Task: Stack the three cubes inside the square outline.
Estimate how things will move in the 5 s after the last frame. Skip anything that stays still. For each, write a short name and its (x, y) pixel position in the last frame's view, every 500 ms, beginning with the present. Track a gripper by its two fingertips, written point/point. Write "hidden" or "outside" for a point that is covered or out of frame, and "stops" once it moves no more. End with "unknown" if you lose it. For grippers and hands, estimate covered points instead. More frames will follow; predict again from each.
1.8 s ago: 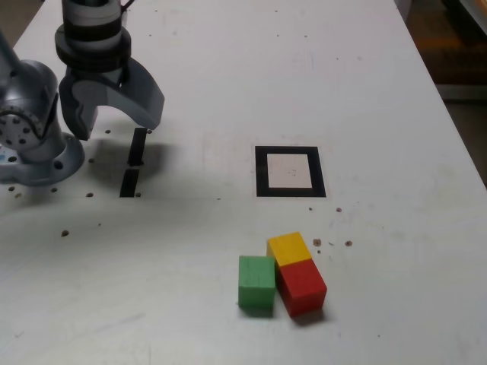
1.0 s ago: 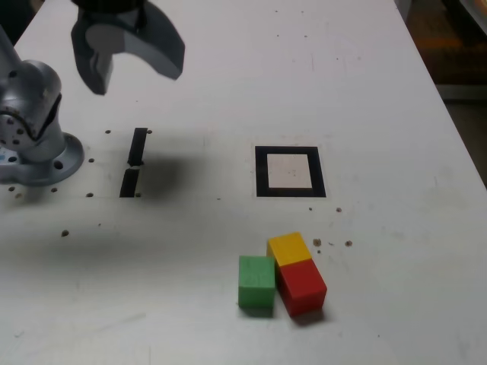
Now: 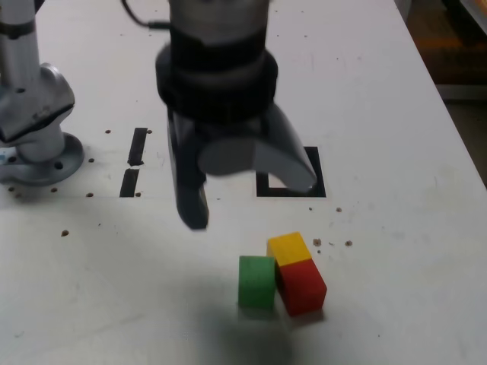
red cube: (301, 287) (301, 287) hidden hidden hidden hidden (317, 285) (312, 216) (292, 134) (282, 125) (285, 138)
green cube: (256, 282) (256, 282) (256, 282) (256, 282) (255, 269) (252, 262) (249, 254) stops
gripper: (298, 194)/(204, 203) (335, 254)/(248, 278) (360, 301)/(278, 328) (353, 309)/(278, 334) (343, 295)/(281, 315) (331, 287)/(281, 303) (326, 291)/(298, 301) (322, 233)/(298, 241) (285, 132)/(264, 135) (288, 141)/(268, 141) (292, 170)/(273, 170)

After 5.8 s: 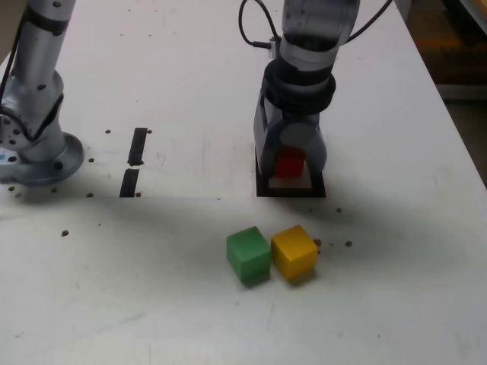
yellow cube: (294, 252) (294, 252) (294, 252) (294, 252) (294, 252) (294, 252) (294, 252) (294, 252) (294, 252) (294, 218) (293, 163)
gripper: (295, 171)/(274, 170) (325, 177)/(272, 174) (336, 156)/(270, 152) (343, 155)/(266, 131) (340, 201)/(276, 154) (344, 253)/(296, 196) (316, 273)/(278, 214) (318, 296)/(284, 236) (312, 286)/(291, 248) (304, 268)/(294, 251) (306, 196)/(294, 188)

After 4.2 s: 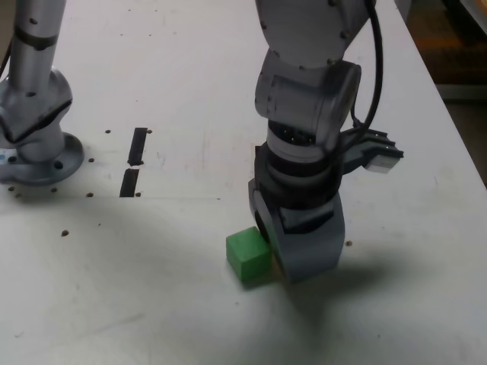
yellow cube: (294, 251) (294, 196) (293, 141) (293, 129) (294, 131) (294, 138) (293, 141) stops
gripper: (310, 283)/(292, 249) (303, 248)/(295, 237) (310, 162)/(296, 156) (297, 125)/(283, 125) (291, 139)/(278, 140) (292, 152)/(279, 153) (292, 152)/(279, 153) (320, 150)/(274, 152) (338, 146)/(272, 150) (327, 132)/(255, 136) (291, 192)/(209, 202)

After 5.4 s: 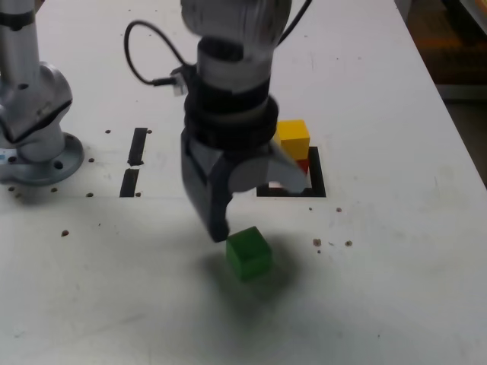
green cube: (249, 254) (249, 254) (249, 254) (252, 254) (246, 248) (262, 159) (278, 96) (285, 103) (289, 111) (292, 115) (294, 117)
gripper: (293, 203)/(222, 225) (283, 231)/(220, 250) (275, 241)/(224, 255) (279, 257)/(235, 270) (248, 266)/(226, 272) (245, 180)/(230, 183) (273, 106)/(259, 106) (281, 119)/(267, 119) (282, 126)/(269, 125) (285, 132)/(272, 131) (301, 136)/(276, 135)

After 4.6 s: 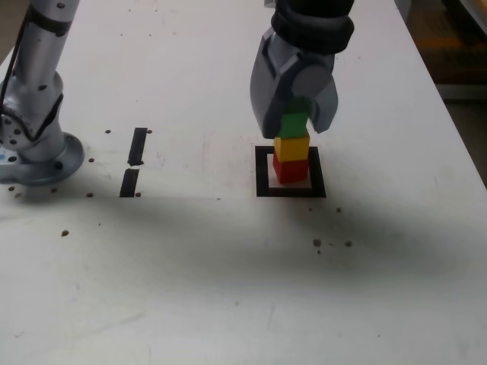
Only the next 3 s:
gripper: (287, 132)/(273, 131) (314, 137)/(275, 135) (340, 133)/(274, 131) (323, 65)/(244, 69) (239, 73)/(161, 76) (172, 151)/(102, 142) (160, 154)/(91, 144)

